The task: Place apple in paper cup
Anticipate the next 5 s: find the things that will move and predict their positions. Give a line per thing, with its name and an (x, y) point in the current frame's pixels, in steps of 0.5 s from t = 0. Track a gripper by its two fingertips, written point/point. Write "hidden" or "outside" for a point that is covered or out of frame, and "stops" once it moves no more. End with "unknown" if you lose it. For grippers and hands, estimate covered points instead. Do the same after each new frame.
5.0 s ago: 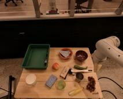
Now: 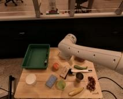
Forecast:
robot's right gripper: (71, 65)/(60, 57) (69, 66)/(58, 58) (67, 67)/(56, 59) (65, 68)/(54, 61) (63, 69)/(52, 63) (63, 70)/(52, 63) (63, 70)/(51, 64) (63, 71)/(51, 65) (62, 71)/(51, 65) (61, 70)/(51, 64) (60, 70)/(49, 63)

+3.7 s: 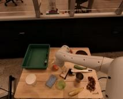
red apple: (56, 67) (56, 67) (56, 67) (55, 66) (54, 66) (52, 67) (50, 68) (48, 68) (47, 69) (45, 69) (43, 70)
robot's right gripper: (63, 71)/(52, 65) (62, 71)/(51, 65) (61, 70)/(50, 64) (59, 70)/(49, 63) (56, 68)/(53, 66) (56, 67)/(55, 67) (56, 66)/(55, 66) (55, 65)/(54, 65) (51, 67)/(50, 67) (47, 69)/(46, 69) (44, 70)/(43, 70)

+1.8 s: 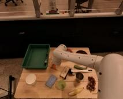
red apple: (54, 66) (52, 67) (51, 67) (49, 68) (47, 68) (46, 69) (44, 70) (42, 70) (40, 71) (39, 71) (37, 73)
robot's right gripper: (57, 69)/(51, 65) (55, 67)/(55, 67) (56, 66)/(55, 66) (56, 65)/(55, 65) (53, 67)/(52, 66) (50, 68)/(49, 68) (46, 70)/(45, 69) (42, 70)/(41, 70) (38, 71)/(38, 71) (36, 73)/(35, 72) (35, 74)/(34, 74)

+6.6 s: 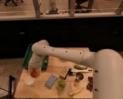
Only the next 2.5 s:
red apple: (34, 74) (31, 74) (28, 75) (28, 75) (27, 76) (30, 79)
robot's right gripper: (32, 75)/(31, 75) (28, 76)/(27, 76) (25, 77)/(24, 77) (30, 78)/(19, 77) (34, 77)/(16, 76) (34, 77)/(17, 76)

